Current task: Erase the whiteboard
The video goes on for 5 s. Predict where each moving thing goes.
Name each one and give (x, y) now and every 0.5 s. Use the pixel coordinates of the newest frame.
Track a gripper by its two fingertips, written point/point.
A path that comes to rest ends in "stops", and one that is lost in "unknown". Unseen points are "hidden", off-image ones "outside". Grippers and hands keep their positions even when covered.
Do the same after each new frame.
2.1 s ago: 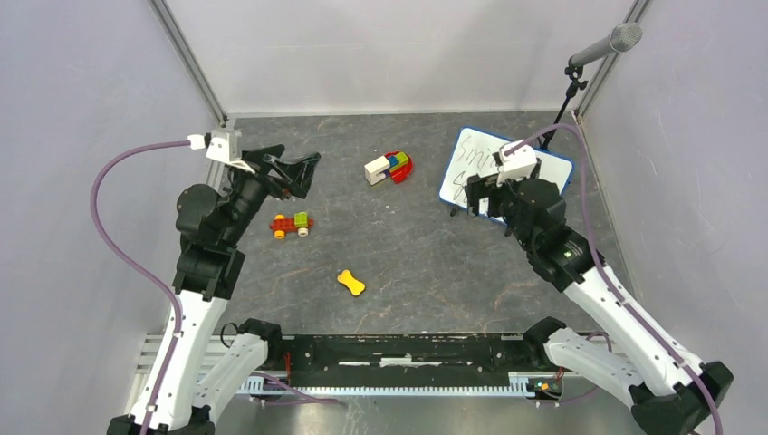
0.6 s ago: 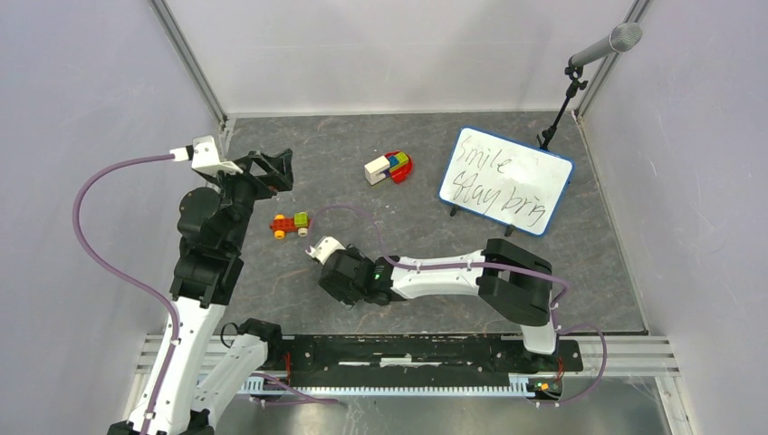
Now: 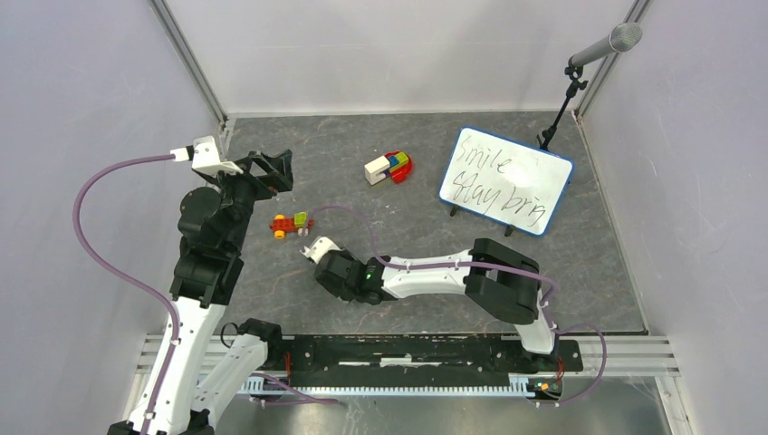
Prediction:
robot's left gripper: (251, 156)/(287, 150) (251, 156)/(287, 150) (254, 156)/(290, 150) (288, 164)/(325, 164) (293, 167)/(330, 168) (297, 168)/(333, 168) (296, 167)/(333, 168) (302, 168)/(339, 170) (318, 170)/(353, 175) stops
robot's right gripper: (341, 289)/(353, 275) (345, 287)/(353, 278) (371, 259)/(378, 253) (482, 173)/(490, 171) (504, 149)/(513, 148) (494, 153)/(517, 149) (502, 152)/(512, 151) (513, 164)/(519, 163) (511, 168)/(517, 167) (479, 157)/(485, 156) (519, 164)/(525, 163)

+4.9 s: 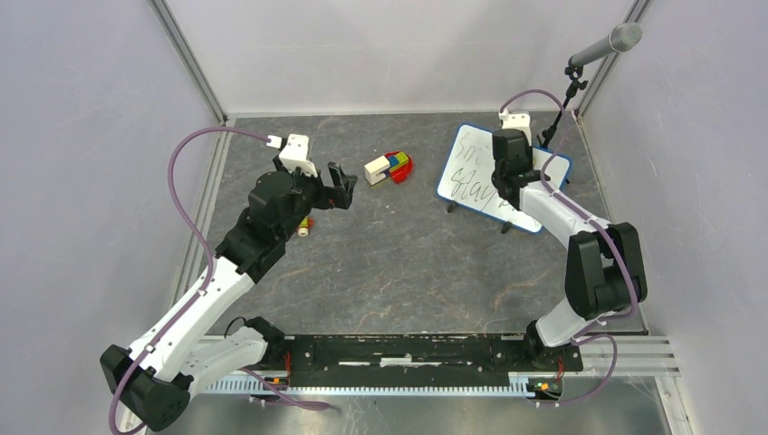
robot's right gripper: (521, 164)/(526, 164) (475, 143)/(480, 142) (479, 145)/(501, 140) (490, 147)/(513, 143) (492, 152)/(505, 149) (478, 153)/(487, 151) (471, 156)/(479, 153) (490, 155)/(508, 151) (492, 152)/(505, 149) (484, 145)/(495, 142) (488, 150)/(502, 146)

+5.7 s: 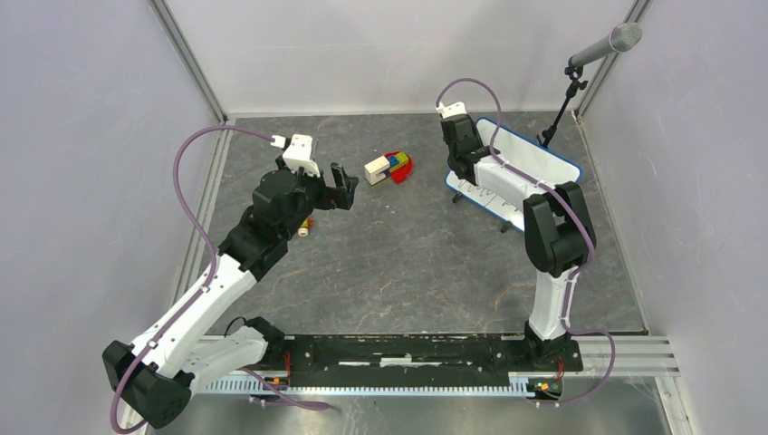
robot's left gripper: (322, 173)/(356, 178) (322, 173)/(356, 178) (322, 173)/(356, 178) (321, 173)/(356, 178) (322, 173)/(356, 179) (367, 181)/(396, 185) (432, 169)/(455, 169) (460, 191)/(476, 192) (462, 194)/(469, 195) (451, 208)/(457, 210) (427, 211)/(450, 215)
robot's right gripper: (471, 153)/(480, 149) (493, 143)/(502, 141) (492, 133)/(500, 131) (471, 145)/(478, 143) (493, 119)/(501, 117) (467, 148)/(474, 145) (510, 119)/(519, 118) (508, 135)/(517, 134) (505, 137)/(514, 136) (489, 149)/(497, 148) (476, 156)/(485, 154)

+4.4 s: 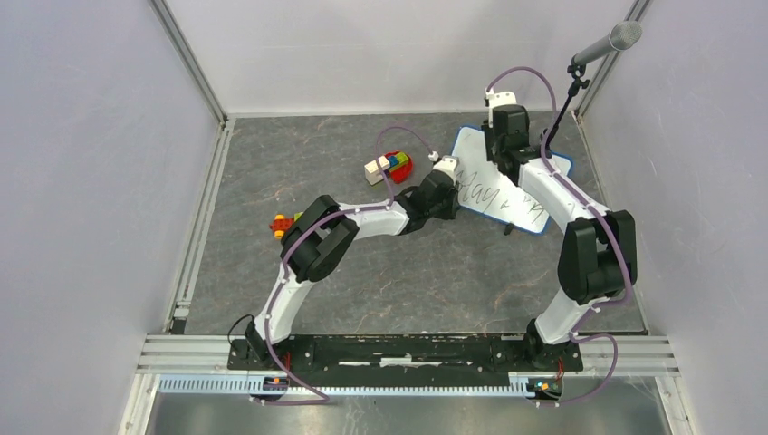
robot's left gripper: (453, 206)/(459, 207) (430, 216)/(452, 221) (426, 181)/(445, 182) (440, 188)/(446, 189) stops
robot's right gripper: (493, 147)/(502, 146) (476, 156)/(485, 154) (473, 155)/(481, 153) (450, 160)/(467, 154) (457, 158)/(466, 154) (451, 164)/(459, 161) (454, 130)/(462, 128) (481, 139)/(489, 137) (449, 158)/(456, 156) (510, 147)/(518, 147) (472, 140)/(479, 138)

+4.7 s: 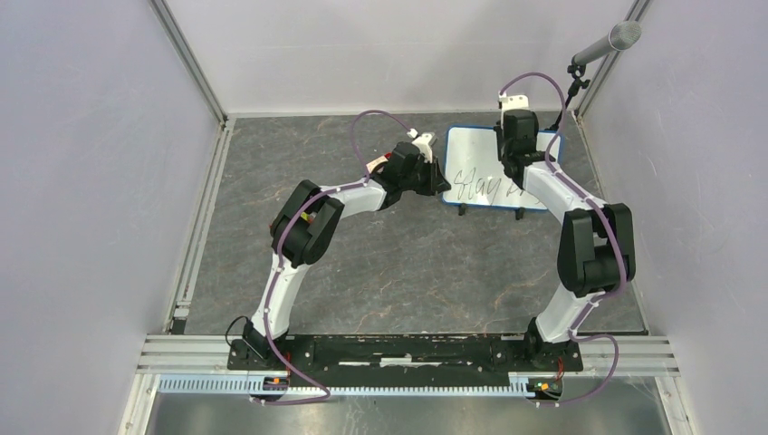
robot's right gripper: (506, 147)/(514, 146) (470, 139)/(477, 137) (526, 145)/(533, 145) (455, 181)/(462, 179) (504, 174)/(512, 174) (446, 165)/(454, 163) (508, 168)/(516, 169) (482, 175)/(490, 175) (495, 182)/(503, 182) (469, 188)/(477, 188) (502, 189)/(510, 190)

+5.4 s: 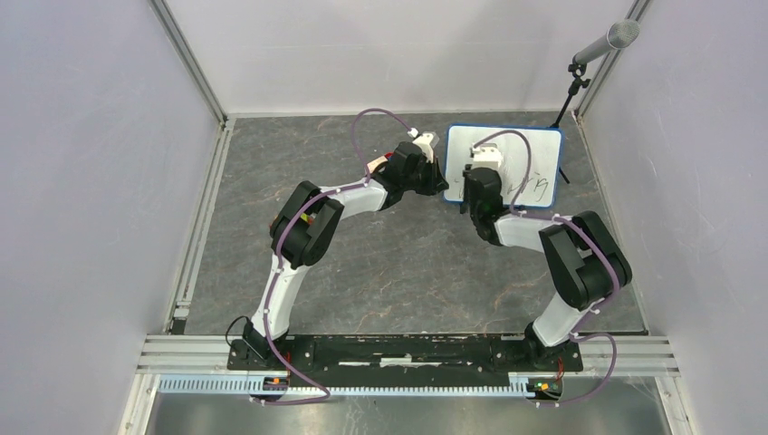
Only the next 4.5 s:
robot's right gripper: (472, 180)/(480, 180) (463, 179)/(484, 178) (464, 182)/(478, 180) (460, 181)/(481, 177) (463, 179)/(474, 177) (459, 177)/(469, 176) (461, 179)/(471, 177) (469, 181)/(479, 180) (451, 178)/(460, 177) (458, 187)/(467, 186)

